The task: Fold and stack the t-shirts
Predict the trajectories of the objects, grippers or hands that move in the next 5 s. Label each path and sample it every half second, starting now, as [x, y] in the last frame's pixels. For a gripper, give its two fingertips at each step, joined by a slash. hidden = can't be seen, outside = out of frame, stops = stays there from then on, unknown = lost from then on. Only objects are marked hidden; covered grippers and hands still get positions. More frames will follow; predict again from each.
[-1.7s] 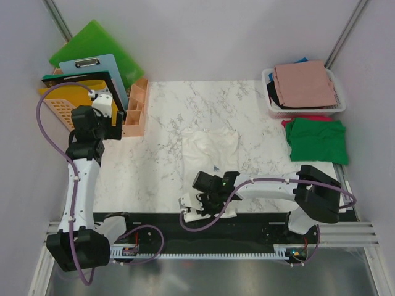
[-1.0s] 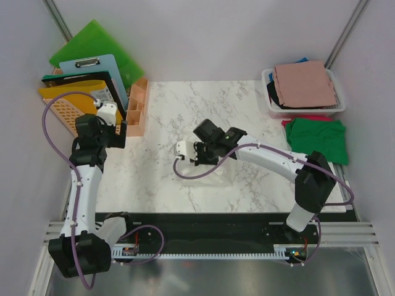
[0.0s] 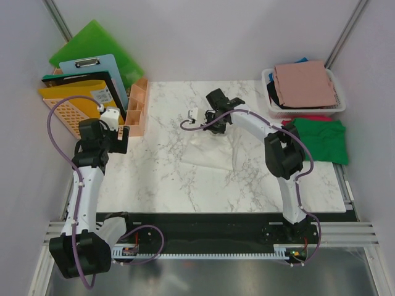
robot's left gripper: [102, 137]/[124, 141] [107, 140]/[129, 145] [110, 143]/[131, 148] [112, 145]/[133, 150] [112, 145]/[133, 151] [112, 146]/[133, 151] [112, 148]/[133, 154] [112, 149]/[133, 154] [112, 149]/[133, 154] [112, 149]/[133, 154] [113, 152]/[134, 157]
robot's right gripper: [215, 131]/[215, 131] [218, 129]/[223, 112] [218, 115]/[231, 100] [223, 158]/[223, 158] [213, 148]/[213, 148] [214, 160]/[214, 160] [215, 147]/[215, 147] [214, 149]/[214, 149] [218, 146]/[218, 146] [199, 144]/[199, 144] [198, 146]/[198, 146]

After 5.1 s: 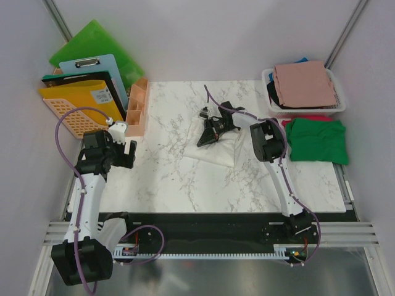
robot's right gripper: [198, 146]/[198, 146] [198, 146]/[198, 146] [190, 137]/[190, 137] [187, 141]/[187, 141] [187, 138]/[187, 138] [185, 120]/[185, 120] [201, 120]/[201, 120] [214, 74]/[214, 74] [250, 101]/[250, 101] [237, 143]/[242, 139] [238, 169]/[244, 164]

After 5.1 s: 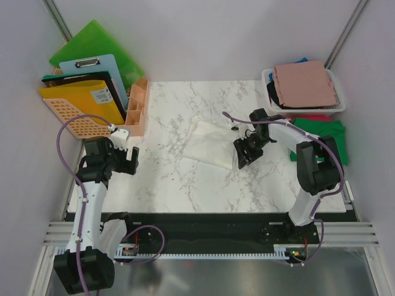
white t-shirt: [213, 144] [213, 144] [213, 144] [212, 145] [199, 149] [185, 153] [173, 156] stops
robot's left gripper: [117, 157]/[137, 163] [118, 158]/[138, 163] [117, 158]/[137, 163] [117, 158]/[137, 164] [116, 159]/[136, 164] [115, 159]/[136, 165] [115, 159]/[136, 164] [116, 157]/[136, 163] [112, 156]/[133, 161] [86, 141]/[112, 141] [84, 140]/[109, 140]
robot's right gripper: [239, 168]/[246, 164] [229, 169]/[235, 160] [212, 143]/[215, 139] [210, 148]/[210, 148] [176, 158]/[176, 158] [169, 160]/[169, 160] [189, 114]/[189, 114] [286, 127]/[295, 125] [304, 137]/[317, 138] [309, 140]/[322, 143] [316, 151]/[328, 155]

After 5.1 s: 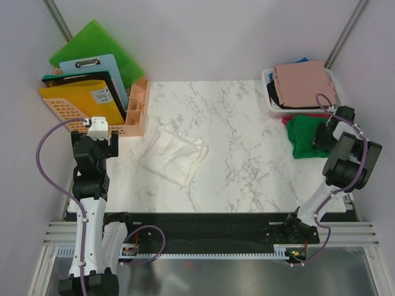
green t-shirt: [317, 137] [316, 137] [315, 136] [315, 135] [306, 140] [286, 146] [265, 149] [256, 150] stops
red t-shirt: [312, 132] [311, 132] [311, 131] [310, 130] [302, 135] [283, 140] [264, 144] [256, 145] stops
robot's left gripper: [83, 140]/[109, 139] [86, 141]/[111, 141] [91, 143]/[115, 144] [93, 145]/[117, 147] [93, 147]/[118, 148] [93, 147]/[118, 149] [94, 148]/[118, 150] [94, 148]/[118, 150] [94, 148]/[118, 150] [94, 148]/[118, 150] [102, 146]/[125, 150]
robot's right gripper: [314, 148]/[326, 151] [308, 145]/[321, 148] [308, 139]/[328, 143] [306, 138]/[325, 143] [294, 151]/[313, 149] [268, 161]/[284, 153] [253, 165]/[266, 155] [237, 169]/[249, 158] [241, 158]/[254, 145] [251, 139]/[268, 129] [250, 135]/[266, 126]

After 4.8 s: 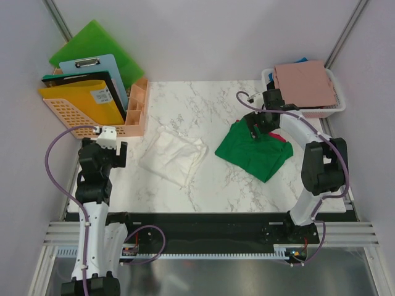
robot's left gripper: [96, 148]/[120, 150] [102, 128]/[125, 134] [104, 138]/[126, 143] [102, 142]/[124, 147] [81, 142]/[106, 142] [47, 145]/[74, 137] stops
robot's right gripper: [252, 136]/[268, 128] [224, 151]/[233, 134] [176, 175]/[181, 156] [156, 179]/[163, 159] [158, 185]/[164, 166] [158, 181]/[165, 162] [166, 175]/[174, 157] [165, 176]/[173, 158] [161, 185]/[166, 168] [165, 179]/[171, 164] [180, 170]/[180, 170]

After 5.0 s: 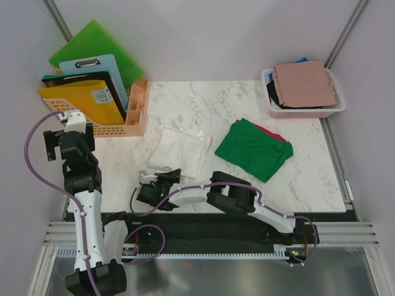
white t-shirt: [180, 152] [181, 151] [182, 145] [185, 144] [186, 145] [182, 140] [177, 133] [179, 129] [189, 124] [204, 118] [218, 120]
robot's left gripper: [50, 143]/[77, 137] [53, 143]/[80, 138] [57, 146]/[84, 142] [59, 147]/[86, 142] [63, 148]/[89, 145] [64, 149]/[90, 146] [68, 151]/[94, 149] [70, 152]/[95, 150] [75, 154]/[100, 152] [79, 154]/[103, 153] [79, 154]/[104, 153]
robot's right gripper: [180, 170]/[180, 170] [181, 172]/[184, 157] [188, 161]/[188, 157] [191, 159]/[191, 159] [196, 169]/[196, 169] [182, 142]/[182, 142] [185, 121]/[185, 121] [196, 126]/[196, 126] [213, 110]/[213, 110] [217, 102]/[217, 102] [232, 102]/[232, 102]

